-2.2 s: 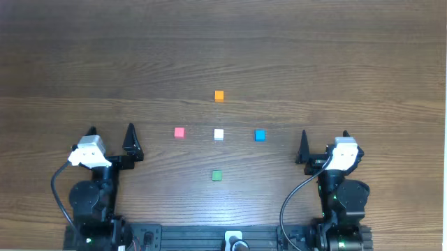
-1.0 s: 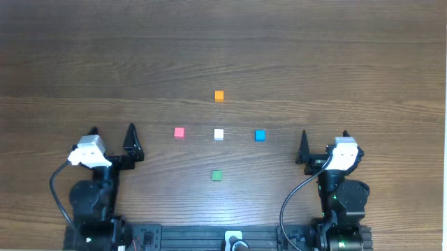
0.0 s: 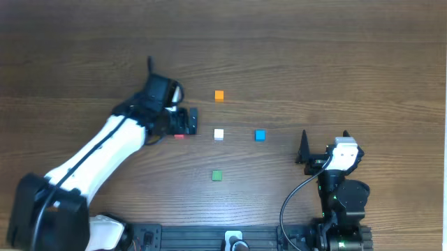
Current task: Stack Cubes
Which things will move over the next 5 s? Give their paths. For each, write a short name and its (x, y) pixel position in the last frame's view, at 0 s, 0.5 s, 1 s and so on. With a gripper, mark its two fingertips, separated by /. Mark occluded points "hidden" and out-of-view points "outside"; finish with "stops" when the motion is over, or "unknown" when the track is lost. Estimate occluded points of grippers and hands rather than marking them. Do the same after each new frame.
robot's left gripper: (164, 121)/(195, 121) (164, 129)/(195, 130) (168, 129)/(191, 130) (171, 132)/(192, 132) (172, 134)/(189, 134) (175, 134)/(185, 134) (176, 133)/(183, 133) (206, 116)/(213, 116) (215, 127)/(222, 128) (215, 132)/(222, 132) (214, 134)/(221, 133)

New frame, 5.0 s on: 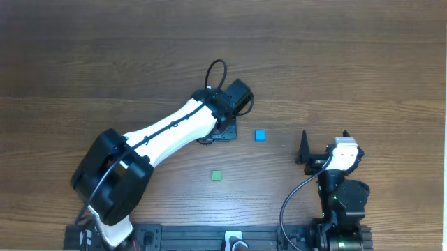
robot's left gripper: (214, 134)/(221, 133) (216, 133)/(222, 132) (216, 134)/(222, 134) (216, 134)/(222, 134) (210, 134)/(228, 134) (208, 105)/(233, 102) (209, 101)/(235, 98) (209, 96)/(234, 92) (207, 91)/(231, 89) (208, 96)/(230, 95) (211, 91)/(234, 92)

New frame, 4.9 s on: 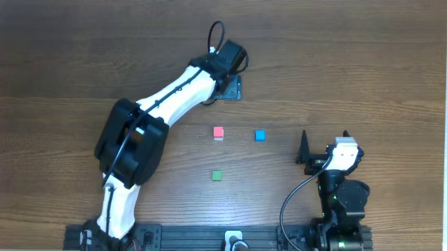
robot's left gripper: (210, 92)/(233, 92) (208, 96)/(230, 96) (212, 96)/(227, 96) (215, 96)/(226, 97) (217, 97)/(223, 97) (219, 99)/(226, 99) (219, 125)/(226, 125) (217, 129)/(224, 128) stops

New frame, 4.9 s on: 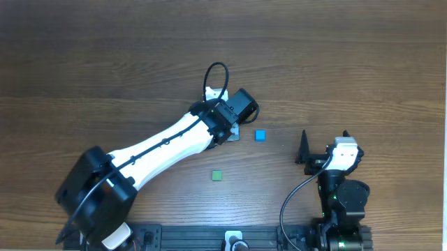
robot's left gripper: (216, 128)/(222, 128) (215, 129)/(222, 128) (214, 129)/(223, 128) (205, 128)/(236, 126) (170, 97)/(202, 86) (72, 83)/(105, 63) (85, 130)/(115, 118) (104, 125)/(138, 125) (112, 124)/(148, 130) stops

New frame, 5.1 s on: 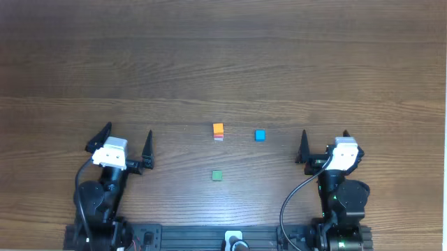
robot's right gripper: (308, 131)/(346, 131) (296, 122)/(331, 119) (244, 128)/(275, 119) (215, 171)/(248, 166) (205, 174)/(239, 172) (205, 176)/(237, 175) (206, 176)/(238, 176) (206, 178)/(236, 177) (209, 178)/(232, 178) (213, 178)/(227, 178) (215, 177)/(222, 177)

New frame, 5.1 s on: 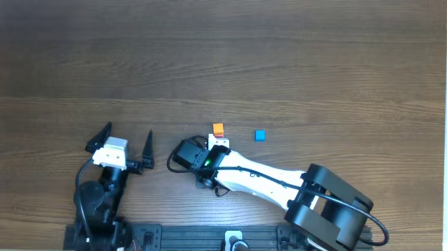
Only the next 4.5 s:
robot's right gripper: (215, 177)/(222, 177) (220, 174)/(224, 174) (213, 127)/(218, 127) (218, 126)/(223, 126) (218, 126)/(222, 126) (218, 127)/(222, 127) (217, 127)/(221, 127) (209, 128)/(229, 127) (202, 120)/(236, 119) (245, 102)/(282, 106)

